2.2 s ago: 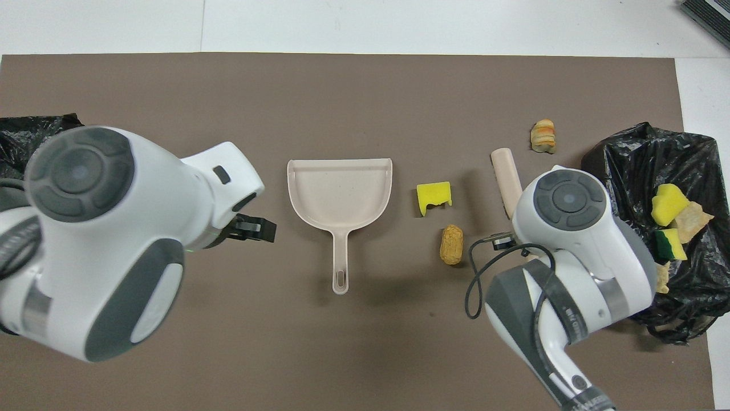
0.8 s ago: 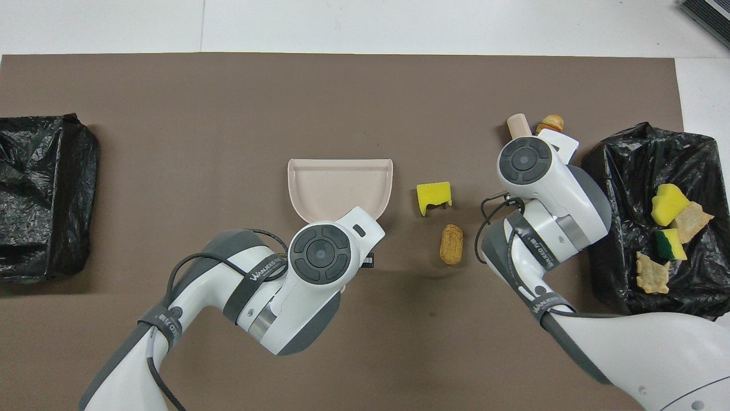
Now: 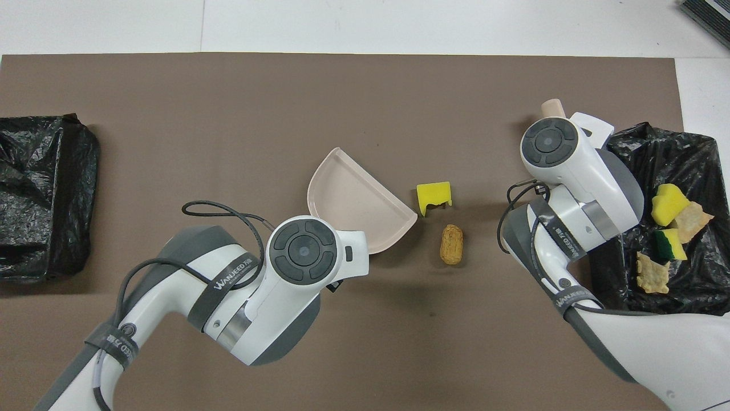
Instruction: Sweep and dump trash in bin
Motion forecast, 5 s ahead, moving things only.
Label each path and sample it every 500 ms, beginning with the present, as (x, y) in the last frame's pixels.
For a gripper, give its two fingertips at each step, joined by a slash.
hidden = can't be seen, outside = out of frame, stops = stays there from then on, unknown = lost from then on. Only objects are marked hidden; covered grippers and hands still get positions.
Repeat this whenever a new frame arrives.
beige dustpan: (348, 216) (362, 242) (367, 259) stops
beige hand brush: (567, 158) (566, 160) (550, 166) (533, 170) (532, 164) (514, 163) (474, 193) (483, 190) (471, 212) (427, 244) (416, 252)
yellow sponge piece: (433, 196) (433, 196) (433, 196) (433, 196) (433, 196) (433, 196) (423, 203) (415, 209) (401, 212) (369, 226) (364, 231)
striped croissant piece: hidden hidden hidden hidden (492, 154) (486, 158) (455, 185) (443, 195) (432, 205) (397, 236) (378, 258)
robot's left gripper: (315, 265)/(304, 255) (314, 288)/(307, 275) (314, 294)/(308, 280) (313, 293)/(307, 279) (313, 293)/(307, 279) (314, 296)/(308, 282) stops
robot's right gripper: (584, 182)/(572, 186) (584, 185)/(571, 187) (549, 196)/(537, 198) (522, 208)/(509, 209) (560, 180)/(547, 185) (533, 178)/(523, 184) (493, 213)/(484, 220) (504, 203)/(494, 210) (501, 227)/(491, 233) (451, 267)/(440, 272) (403, 288)/(392, 290)

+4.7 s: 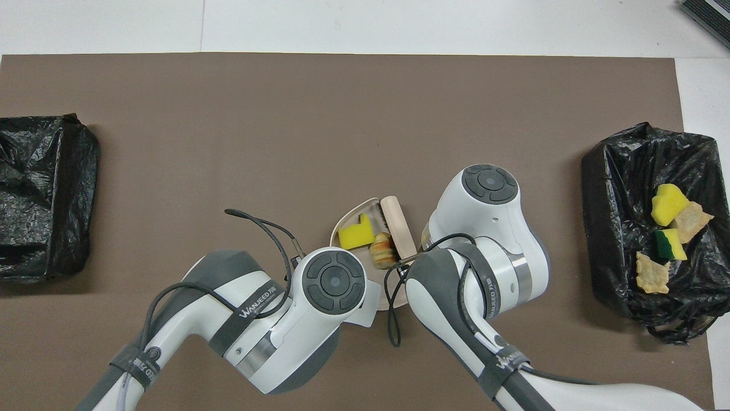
beige dustpan: (366, 261) (369, 266) (374, 273) (376, 277) (375, 277) (372, 274) (376, 264) (358, 257) (295, 242) (171, 212) (60, 200)
beige hand brush: (409, 255) (419, 250) (464, 263) (477, 282) (438, 294) (411, 303) (446, 279) (503, 251) (531, 234) (488, 239) (407, 268)
yellow sponge piece: (356, 233) (368, 230) (379, 237) (382, 242) (381, 242) (372, 237) (389, 225) (379, 219) (329, 210) (215, 186) (94, 178)
brown nugget: hidden hidden (437, 265) (436, 265) (405, 268) (368, 262) (382, 254) (367, 249) (308, 236) (189, 210) (65, 199)
striped croissant piece: (382, 249) (376, 263) (377, 272) (378, 275) (376, 276) (361, 276) (362, 272) (344, 264) (283, 249) (162, 222) (41, 214)
robot's left gripper: (315, 299)/(308, 285) (315, 299)/(309, 286) (321, 307)/(315, 292) (318, 306)/(314, 291) (317, 306)/(313, 291) (317, 301)/(312, 287) (319, 294)/(314, 280) (311, 286)/(306, 272) (225, 261)/(224, 244) (72, 231)/(69, 213) outside
robot's right gripper: (429, 278)/(419, 282) (410, 285)/(399, 288) (498, 282)/(486, 284) (500, 316)/(488, 317) (451, 326)/(439, 327) (423, 330)/(412, 333) (466, 306)/(455, 310) (518, 279)/(506, 282) (565, 262)/(552, 265) (502, 271)/(489, 273) (412, 301)/(399, 303)

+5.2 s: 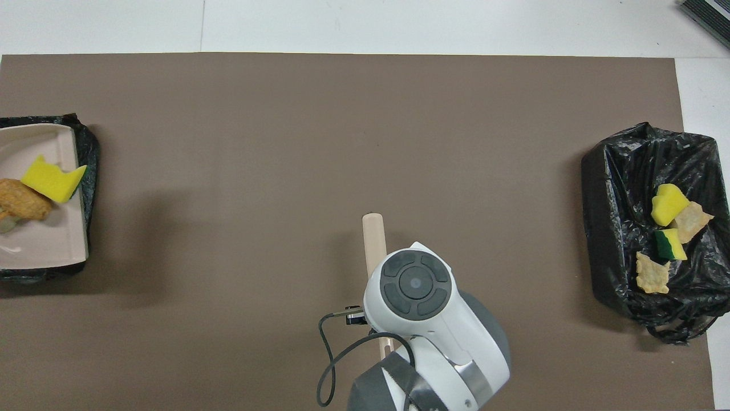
beige dustpan: (23, 200) (0, 203) (0, 194) hidden hidden (7, 183) (149, 191) (271, 194) (323, 182) (343, 171) (352, 167)
beige hand brush: (380, 281) (344, 312) (343, 328) (344, 335) stops
yellow sponge piece: (52, 179) (17, 189) (26, 219) (29, 225) (32, 229) (32, 229) hidden (32, 229) stops
brown nugget: (22, 199) hidden hidden hidden (26, 176) hidden hidden (26, 176) stops
robot's left gripper: outside outside outside outside outside outside (69, 227)/(59, 211) (231, 248)/(218, 239) (326, 243)/(312, 239) (353, 221)/(339, 220) (367, 208)/(330, 206)
robot's right gripper: (392, 314)/(379, 315) (353, 344)/(341, 345) (353, 367)/(341, 368) (356, 376)/(339, 376) (379, 350)/(332, 354) (428, 301)/(377, 310) (504, 240)/(453, 251) (597, 207)/(546, 221) (644, 199)/(591, 208) (690, 198)/(634, 202) (709, 210)/(648, 205)

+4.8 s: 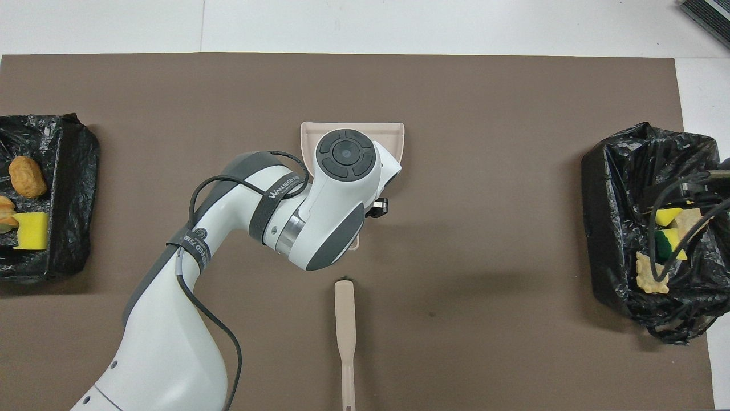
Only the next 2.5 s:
robot's left gripper: (362, 213)/(339, 212) (346, 211)/(299, 209) (251, 224)/(199, 221) (167, 237)/(113, 228) (106, 230)/(40, 218) (86, 203)/(21, 190)
robot's right gripper: (704, 208)/(645, 207) (705, 209)/(644, 205) (690, 203)/(629, 204) stops

